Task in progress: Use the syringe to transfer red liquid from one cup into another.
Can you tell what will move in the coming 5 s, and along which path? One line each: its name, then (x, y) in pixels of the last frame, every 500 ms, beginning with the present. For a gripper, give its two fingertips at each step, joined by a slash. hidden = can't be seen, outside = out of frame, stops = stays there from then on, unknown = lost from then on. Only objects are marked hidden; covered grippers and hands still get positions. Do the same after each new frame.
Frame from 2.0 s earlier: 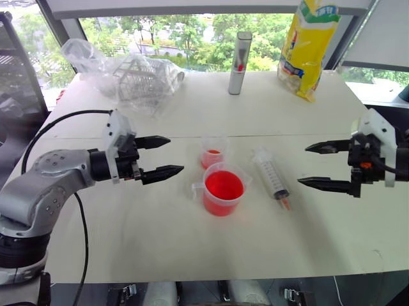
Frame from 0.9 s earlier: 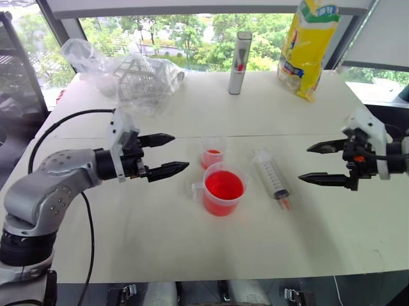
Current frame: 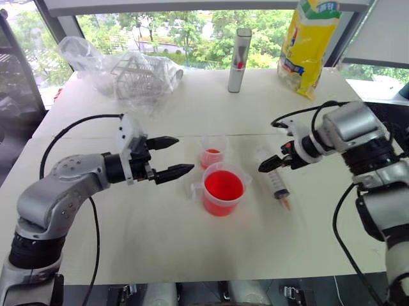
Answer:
clear plastic syringe: (271, 176) (274, 175) (279, 158) (268, 91) (235, 140) (226, 154) (225, 156) (222, 161) (228, 157) (230, 154) (230, 152)
left gripper: (179, 140)/(194, 166) (178, 139)/(194, 164) (177, 130)/(194, 156) (188, 96)/(203, 124) (210, 94)/(216, 127) (219, 109)/(221, 143) (220, 121)/(220, 157) (226, 136)/(226, 142) (234, 131)/(234, 136) (238, 126)/(238, 131) (240, 122)/(240, 126)
right gripper: (269, 163)/(258, 170) (271, 167)/(261, 173) (272, 152)/(262, 157) (270, 90)/(252, 103) (237, 135)/(221, 151) (228, 148)/(214, 163) (227, 150)/(213, 164) (224, 154)/(211, 170) (229, 151)/(215, 165) stops

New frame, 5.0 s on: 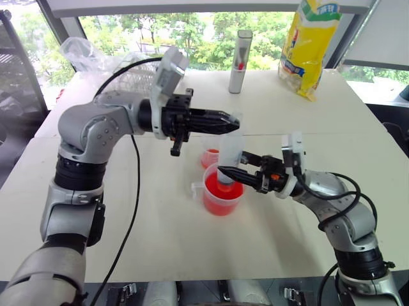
clear plastic syringe: (230, 152) (223, 153) (227, 145) (232, 99) (213, 99) (212, 107) (211, 111) (211, 113) (213, 114) (215, 113) (218, 107)
left gripper: (240, 122)/(240, 126) (222, 104)/(225, 130) (182, 91)/(192, 116) (175, 87)/(188, 111) (183, 78)/(197, 104) (201, 55)/(219, 76) (217, 68)/(222, 75) (220, 73)/(223, 78) (222, 77)/(225, 81) (221, 78)/(226, 84) (215, 75)/(228, 88)
right gripper: (231, 154)/(217, 168) (225, 155)/(212, 170) (228, 147)/(214, 162) (231, 107)/(216, 122) (214, 102)/(203, 112) (213, 108)/(202, 118) (211, 110)/(200, 121) (212, 111)/(201, 122) (213, 110)/(203, 121) (215, 109)/(204, 119) (219, 103)/(207, 113)

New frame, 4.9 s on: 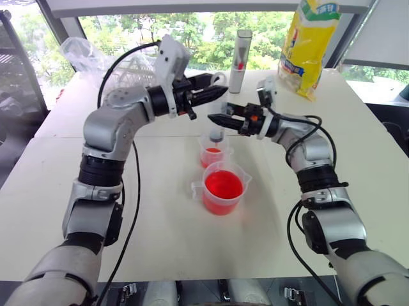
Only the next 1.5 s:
clear plastic syringe: (218, 110) (218, 94) (251, 116) (279, 145)
left gripper: (217, 76)/(228, 88) (206, 70)/(228, 89) (190, 97)/(209, 118) (177, 119)/(194, 142)
right gripper: (219, 106)/(207, 116) (219, 91)/(206, 102) (250, 110)/(238, 118) (275, 135)/(265, 140)

